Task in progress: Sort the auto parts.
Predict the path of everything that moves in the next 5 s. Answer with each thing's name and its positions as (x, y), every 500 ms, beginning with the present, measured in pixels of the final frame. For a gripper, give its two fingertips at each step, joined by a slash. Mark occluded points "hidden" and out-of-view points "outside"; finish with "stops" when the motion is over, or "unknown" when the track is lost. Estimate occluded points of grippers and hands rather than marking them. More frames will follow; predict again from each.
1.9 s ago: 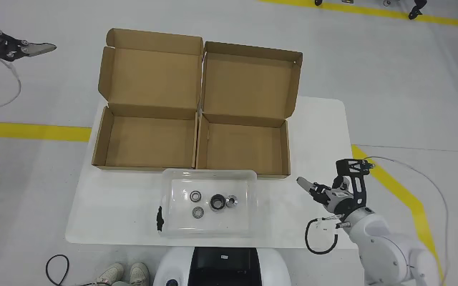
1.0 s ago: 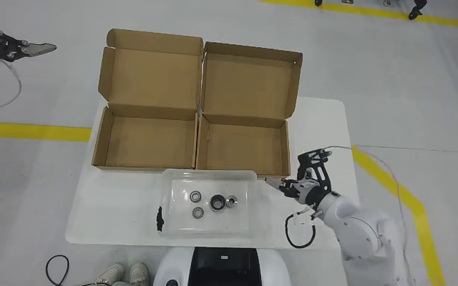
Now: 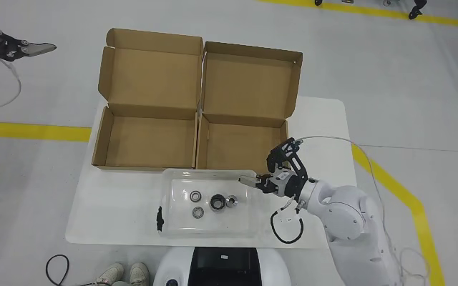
large dark metal sleeve: (218, 202) (218, 202) hidden hidden hidden hidden hidden hidden (203, 195) (200, 183) (201, 168)
robot's right gripper: (239, 182)/(267, 159) (216, 208)/(234, 165) (200, 228)/(211, 177) (202, 228)/(212, 177) (212, 226)/(218, 185) (214, 228)/(219, 189) (213, 226)/(217, 190) (212, 212)/(214, 194) (201, 206)/(205, 188) (190, 196)/(197, 177) (189, 180)/(198, 161)

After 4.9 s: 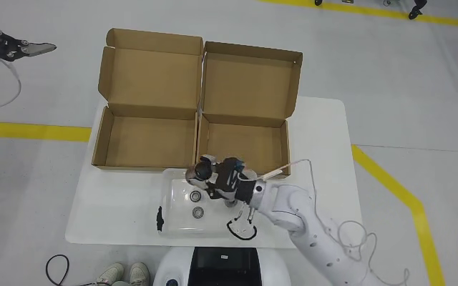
large dark metal sleeve: (199, 172) (208, 151) (214, 132) (218, 125) (226, 142) (229, 152) (225, 146) (225, 146) (225, 146) (225, 142) (225, 136)
robot's right gripper: (189, 183)/(198, 164) (197, 164)/(206, 143) (201, 145)/(212, 120) (206, 133)/(218, 109) (216, 155)/(226, 138) (216, 160)/(225, 144) (214, 153)/(223, 138) (214, 153)/(223, 138) (214, 153)/(223, 138) (215, 150)/(223, 135) (214, 142)/(223, 129)

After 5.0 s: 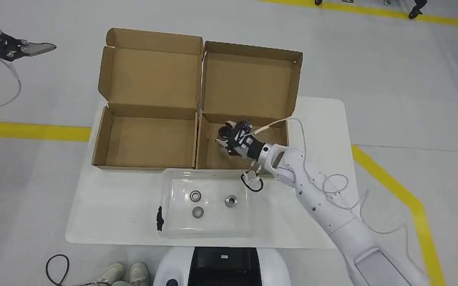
large dark metal sleeve: (225, 136) (226, 140) (227, 145) stops
robot's right gripper: (214, 142)/(223, 129) (215, 143)/(223, 131) (214, 151)/(228, 128) (201, 159)/(217, 124) (205, 194)/(219, 152) (216, 213)/(228, 176) (212, 217)/(225, 177) (213, 218)/(225, 177) (222, 220)/(230, 188) (227, 220)/(234, 191) (226, 214)/(229, 195)

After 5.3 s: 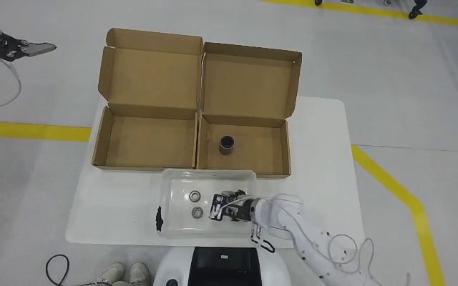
small silver metal cylinder: hidden (205, 189) (214, 166) (226, 137) (237, 107) (232, 117) (223, 138) (223, 149) hidden hidden (248, 146)
robot's right gripper: (223, 208)/(224, 201) (204, 201)/(206, 193) (195, 174)/(198, 165) (214, 136)/(217, 125) (234, 113)/(238, 97) (227, 133)/(231, 116) (215, 147)/(218, 136) (226, 150)/(230, 143) (242, 144)/(247, 139) (241, 148)/(246, 143) (238, 146)/(248, 136)

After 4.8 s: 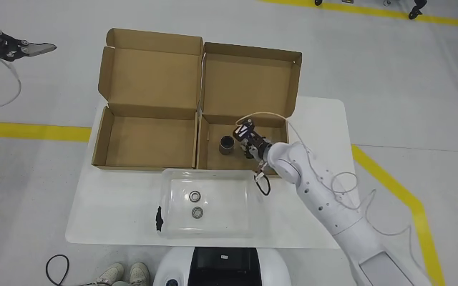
robot's right gripper: (239, 149)/(248, 140) (227, 148)/(238, 134) (192, 193)/(200, 171) (190, 196)/(198, 172) (190, 196)/(198, 172) (176, 220)/(185, 182) (170, 219)/(180, 188) (169, 213)/(180, 180) (194, 199)/(208, 156) (211, 199)/(233, 150) (211, 199)/(233, 150)

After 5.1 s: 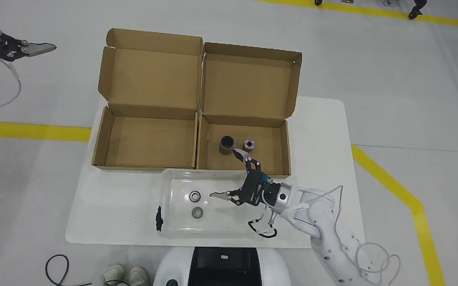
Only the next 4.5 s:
robot's right gripper: (211, 199)/(233, 150) (211, 199)/(233, 150) (211, 199)/(233, 150) (211, 199)/(233, 150) (211, 199)/(233, 150) (202, 206)/(217, 156) (178, 216)/(186, 168) (179, 219)/(186, 170) (183, 214)/(189, 179) (185, 215)/(191, 185)

